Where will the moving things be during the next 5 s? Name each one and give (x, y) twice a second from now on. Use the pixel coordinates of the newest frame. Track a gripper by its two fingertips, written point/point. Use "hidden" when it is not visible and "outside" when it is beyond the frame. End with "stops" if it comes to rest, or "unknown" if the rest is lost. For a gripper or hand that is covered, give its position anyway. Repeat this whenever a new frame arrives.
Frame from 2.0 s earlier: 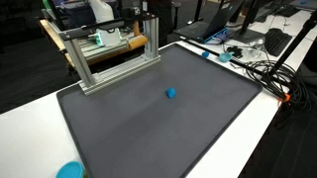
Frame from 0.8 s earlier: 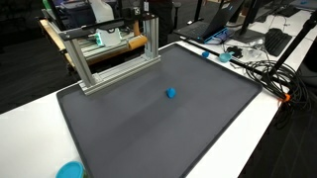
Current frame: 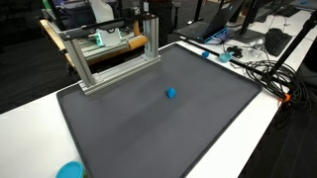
gripper: outside (124, 3)/(141, 1) (125, 3)/(142, 0) (125, 6)/(143, 4) (128, 13)/(142, 11) (128, 15)/(141, 13) (129, 15)/(140, 14) (128, 15)/(140, 13) (129, 14)/(139, 12) stops

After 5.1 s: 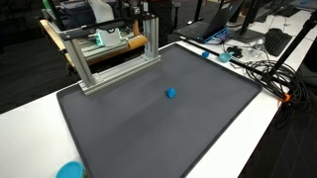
wooden roller: (137, 36) (137, 36) (137, 36) (138, 36) (140, 36) (143, 35) (153, 46) (157, 52) (167, 65) (171, 73) (171, 76)
gripper: (130, 13)/(139, 12) (130, 13)/(139, 12) (130, 13)/(138, 12) (131, 13)/(140, 12) (131, 13)/(140, 12) (135, 5)/(144, 5) (144, 15)/(155, 13) (148, 23)/(159, 21) (165, 42)/(174, 40) (169, 48)/(178, 46) (167, 53)/(176, 51)

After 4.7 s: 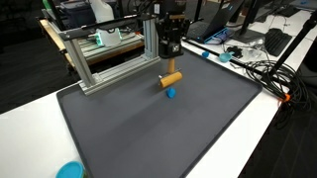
wooden roller: (171, 74) (171, 77) (172, 80) (172, 84) (172, 85) (170, 84) stops
gripper: (168, 50)/(177, 49) (168, 55)/(177, 53) (168, 59)/(177, 57) (168, 62)/(177, 59) (167, 63)/(176, 61) (165, 63)/(175, 61) (165, 63)/(175, 61) (165, 64)/(174, 62) stops

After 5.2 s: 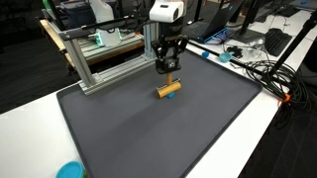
gripper: (164, 66)/(174, 64) (165, 66)/(174, 63) (165, 65)/(175, 63) (165, 65)/(174, 63) (164, 64)/(173, 62) (166, 66)/(175, 64) (168, 67)/(177, 65) (170, 68)/(179, 66) (170, 68)/(179, 66) stops

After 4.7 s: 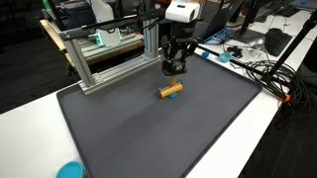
wooden roller: (171, 87) (171, 87) (171, 93) (170, 100) (169, 99) (167, 93) (170, 88) (176, 83) (179, 73) (178, 56) (180, 51)
blue dough: (172, 94) (172, 95) (172, 100) (172, 105) (171, 104) (169, 97) (169, 93) stops
gripper: (171, 68)/(181, 67) (171, 67)/(181, 67) (169, 70)/(180, 70) (166, 79)/(177, 80) (165, 77)/(176, 76) (164, 72)/(174, 70) (161, 67)/(171, 65) (173, 60)/(183, 57) (177, 52)/(185, 48) (181, 32)/(185, 28) (181, 32)/(184, 28)

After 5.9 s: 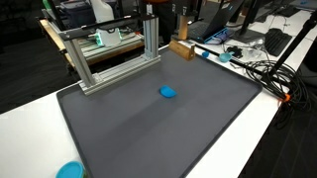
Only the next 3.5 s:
wooden roller: (182, 43) (174, 53) (168, 66) (168, 74) (171, 79) (171, 83) (169, 86) (168, 87)
gripper: (189, 5)/(182, 3) (176, 26)/(167, 23) (176, 36)/(168, 32) (175, 58)/(167, 53) (178, 58)/(169, 53) (179, 63)/(170, 59) (176, 67)/(168, 63) (173, 69)/(165, 65)

